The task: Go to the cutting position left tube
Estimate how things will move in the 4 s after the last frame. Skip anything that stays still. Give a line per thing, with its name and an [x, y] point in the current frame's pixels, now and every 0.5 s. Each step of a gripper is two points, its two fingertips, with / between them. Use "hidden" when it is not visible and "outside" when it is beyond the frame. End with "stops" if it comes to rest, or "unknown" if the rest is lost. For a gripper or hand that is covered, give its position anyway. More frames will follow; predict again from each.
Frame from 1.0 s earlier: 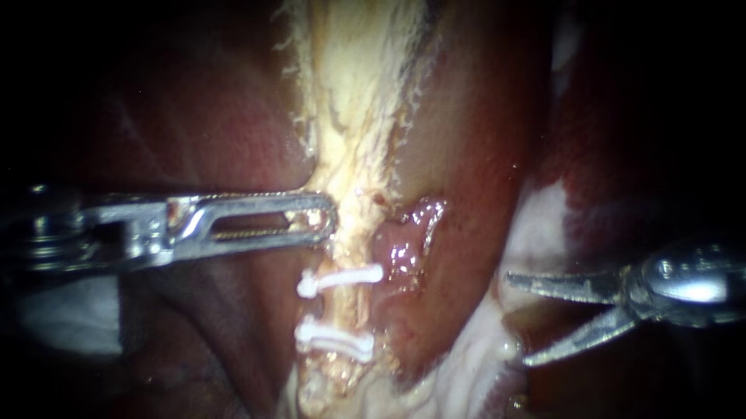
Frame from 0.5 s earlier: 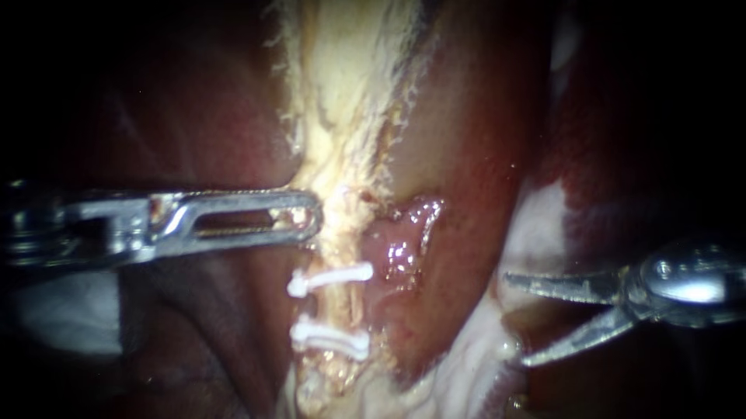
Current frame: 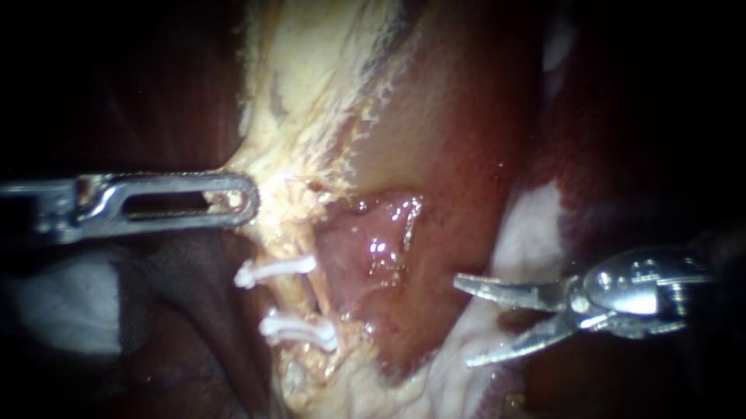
pale gallbladder with tubes: [312, 137] [302, 142] [302, 145] [303, 147] stops
single white surgical clip: [275, 271] [260, 278] [260, 283] [261, 288] [262, 294] stops
pair of white surgical clips: [298, 331] [288, 335] [287, 338] [286, 341] [285, 344] stops
left gripper: [256, 194]/[253, 203] [244, 206]/[240, 214] [244, 211]/[241, 219] [246, 218]/[243, 225] [247, 224]/[244, 231] stops
right gripper: [455, 280]/[467, 363] [364, 290]/[373, 364] [315, 297]/[320, 367] [292, 299]/[295, 365] [279, 300]/[274, 362] [269, 304]/[256, 368] [260, 306]/[241, 371] [253, 306]/[228, 370] [245, 306]/[216, 369]

